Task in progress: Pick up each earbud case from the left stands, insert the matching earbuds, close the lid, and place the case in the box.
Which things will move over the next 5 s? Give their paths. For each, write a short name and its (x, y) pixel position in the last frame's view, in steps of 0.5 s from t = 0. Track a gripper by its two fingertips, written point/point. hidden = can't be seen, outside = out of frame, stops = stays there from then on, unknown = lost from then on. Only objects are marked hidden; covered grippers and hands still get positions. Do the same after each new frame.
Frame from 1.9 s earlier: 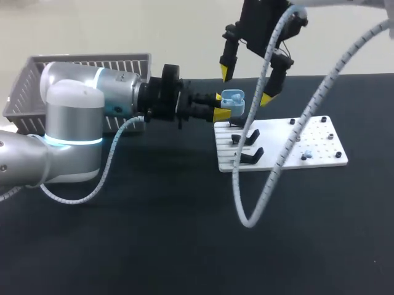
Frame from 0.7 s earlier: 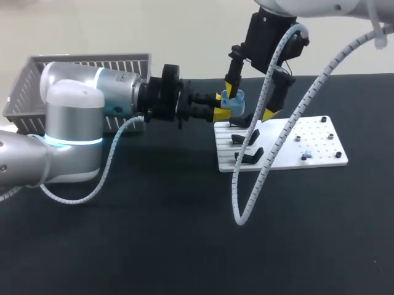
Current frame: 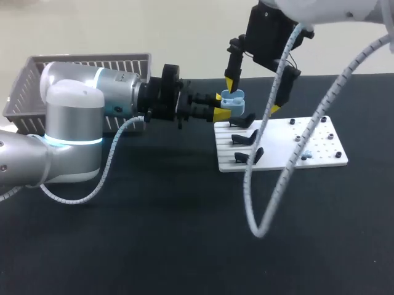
robot's right gripper: (235, 94)/(270, 115) (266, 94)/(303, 116) (274, 95)/(311, 118) (275, 96)/(312, 119) (293, 108)/(335, 124) (296, 132)/(338, 147) (302, 139)/(332, 152) (309, 147)/(323, 154) (306, 149)/(320, 156) (303, 154)/(316, 160) (303, 155)/(314, 160)

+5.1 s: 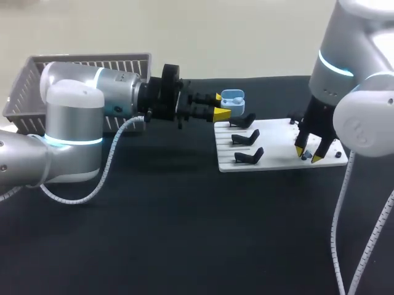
light blue earbud: (308, 154) (308, 154) (307, 155) (311, 143) (317, 132) (318, 130) (291, 108) (260, 92) (243, 92) (234, 92) (230, 93)
robot's right gripper: (303, 156)/(313, 161) (304, 156)/(313, 160) (305, 157)/(312, 160) (308, 146)/(316, 149) (313, 134)/(322, 136) (314, 133)/(323, 135) (287, 109)/(296, 109) (256, 93)/(265, 91) (240, 93)/(249, 91) (231, 95)/(239, 93) (227, 95)/(235, 92)

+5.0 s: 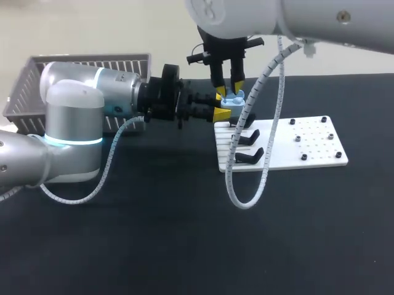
light blue earbud: (230, 93) (230, 94) (228, 95) (229, 95) (229, 95) (229, 96) (228, 98) (228, 101) (228, 101) (228, 101) hidden
robot's right gripper: (227, 95)/(235, 92) (228, 96)/(236, 94) (226, 97)/(234, 95) (228, 96)/(236, 94) (227, 98)/(234, 96) (226, 98)/(234, 96) (226, 100)/(234, 98) (215, 93)/(241, 88) (234, 64)/(276, 67) (239, 78)/(279, 83) (241, 92)/(280, 95)

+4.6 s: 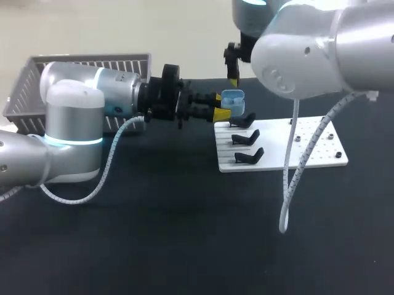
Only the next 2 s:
robot's left gripper: (231, 105)/(230, 114) (231, 105)/(230, 114) (231, 105)/(230, 114) (231, 105)/(230, 114) (223, 95)/(223, 103)
robot's right gripper: (240, 85)/(279, 89) (240, 93)/(280, 96) (240, 76)/(281, 81) (264, 74)/(310, 77) (284, 87)/(330, 92)

